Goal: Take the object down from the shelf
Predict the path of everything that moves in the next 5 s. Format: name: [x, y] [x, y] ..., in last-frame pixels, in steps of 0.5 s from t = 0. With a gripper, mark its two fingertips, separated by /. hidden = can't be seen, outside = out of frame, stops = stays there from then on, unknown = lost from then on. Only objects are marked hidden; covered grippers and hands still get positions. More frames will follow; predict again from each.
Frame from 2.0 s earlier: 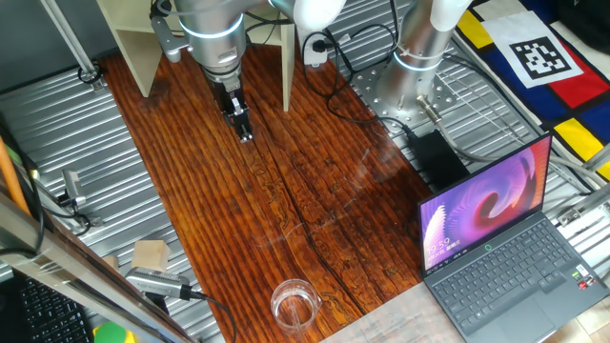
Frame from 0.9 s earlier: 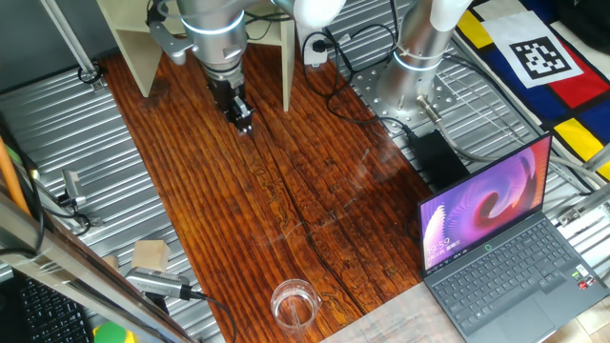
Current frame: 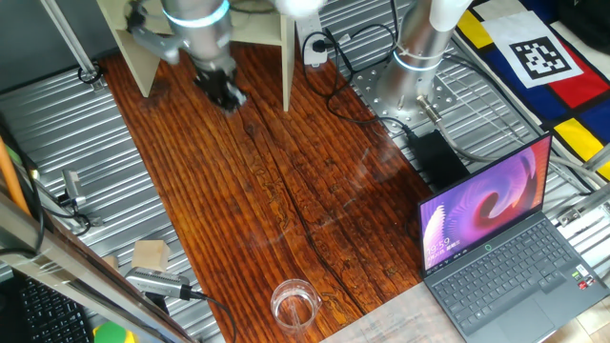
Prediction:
gripper: [227, 111]/[227, 111] [218, 75]/[218, 75] [215, 63]/[215, 63] [214, 63]/[214, 63] [215, 63]/[215, 63] [214, 63]/[214, 63] [209, 46]/[207, 46] [210, 16]/[196, 16] [212, 11]/[195, 11] [215, 16]/[198, 15] [217, 24]/[200, 23]

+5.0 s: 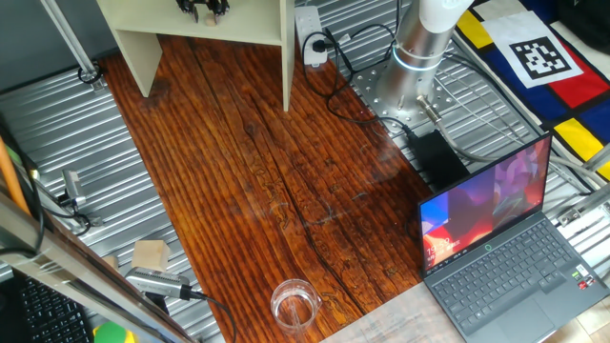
small wooden block: [211, 20] [211, 20] [208, 20] [204, 25] [207, 50] [216, 88] [225, 104] [225, 103] [225, 102] [227, 109] [233, 127]
gripper: [217, 24]/[200, 23] [218, 24]/[201, 23] [213, 25]/[205, 24] [208, 30]/[201, 29] [212, 57]/[206, 56] [220, 93]/[214, 91] [228, 108]/[223, 105] [228, 106]/[223, 105] [228, 107]/[222, 105] [232, 122]/[226, 121] [240, 153]/[235, 151]

